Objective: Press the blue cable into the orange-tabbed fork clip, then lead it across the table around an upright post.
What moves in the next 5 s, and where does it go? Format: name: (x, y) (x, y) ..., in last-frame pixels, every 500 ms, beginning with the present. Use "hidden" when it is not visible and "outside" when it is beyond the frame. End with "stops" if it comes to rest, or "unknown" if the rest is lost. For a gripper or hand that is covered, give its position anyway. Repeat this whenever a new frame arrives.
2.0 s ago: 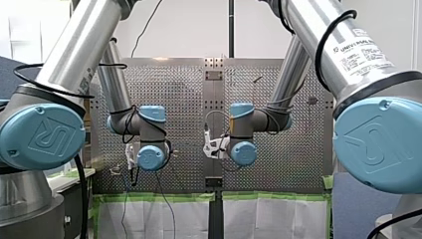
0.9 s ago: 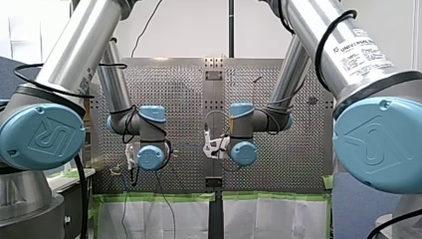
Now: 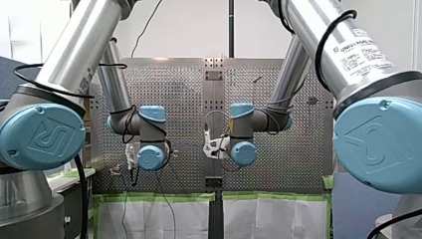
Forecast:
blue cable: (160, 184) (160, 184) (160, 184) (160, 184) (160, 184) (159, 184) (159, 184) (159, 186) (159, 187) (160, 184) (152, 187)
robot's left gripper: (166, 146) (166, 146) (166, 146) (166, 146) (166, 146) (165, 149) (165, 149) (165, 149) (166, 149) (166, 148) (156, 161)
robot's right gripper: (226, 141) (226, 141) (226, 141) (226, 141) (226, 141) (226, 141) (227, 141) (234, 162) (235, 160) (226, 131) (220, 142)

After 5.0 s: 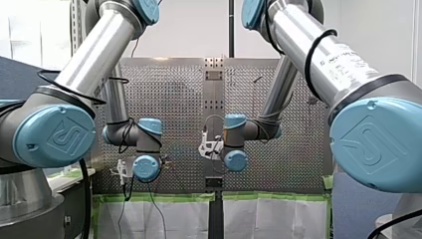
blue cable: (152, 187) (148, 188) (149, 191) (149, 189) (148, 187) (147, 187) (146, 186) (144, 184) (143, 181) stops
robot's left gripper: (156, 161) (151, 164) (155, 167) (155, 165) (154, 164) (153, 167) (151, 165) (152, 161) (150, 159) (149, 157) (146, 161)
robot's right gripper: (220, 142) (215, 153) (213, 169) (215, 171) (213, 168) (214, 168) (214, 167) (216, 165) (222, 161) (224, 157) (226, 157)

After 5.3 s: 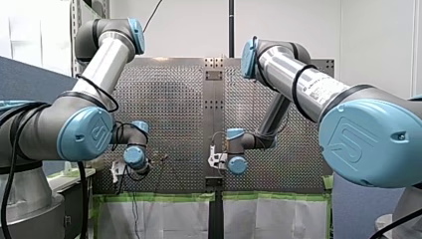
blue cable: (141, 182) (141, 181) (142, 178) (143, 178) (144, 179) (145, 180) (146, 180) (146, 180) stops
robot's left gripper: (145, 169) (147, 168) (152, 156) (150, 159) (151, 165) (153, 163) (153, 163) (156, 163) (156, 163) (163, 162) (175, 156)

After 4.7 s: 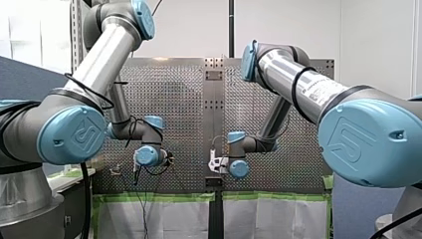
robot's left gripper: (168, 159) (178, 157) (177, 154) (179, 155) (178, 159) (179, 157) (177, 158) (179, 164) (179, 164) (180, 161) (181, 160)

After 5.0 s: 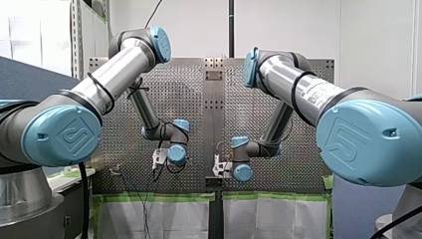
blue cable: (152, 179) (153, 179) (154, 178) (158, 173) (161, 167) (163, 162) (165, 157) (167, 150) (170, 145) (173, 140) (176, 137)
robot's left gripper: (181, 160) (180, 160) (181, 162) (188, 149) (194, 131) (194, 110) (194, 100) (196, 88) (201, 76) (207, 64) (213, 65)
robot's right gripper: (230, 166) (231, 167) (231, 166) (231, 151) (231, 131) (232, 112) (232, 89) (235, 66) (242, 62) (251, 60) (259, 57)

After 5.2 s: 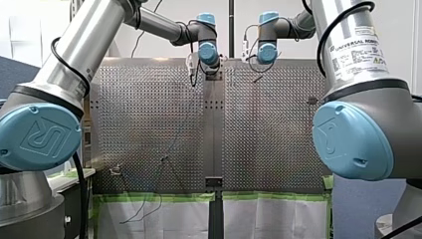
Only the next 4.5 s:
blue cable: (177, 136) (180, 136) (183, 137) (186, 138) (189, 139) (192, 145) (193, 150) (193, 150) (195, 148) (197, 144)
robot's left gripper: (215, 62) (220, 62) (229, 69) (233, 65) (239, 69) (241, 80) (240, 90) stops
robot's right gripper: (263, 57) (272, 58) (279, 59) (283, 63) (289, 69) (293, 80) (291, 89) (289, 95) (289, 114) (295, 139)

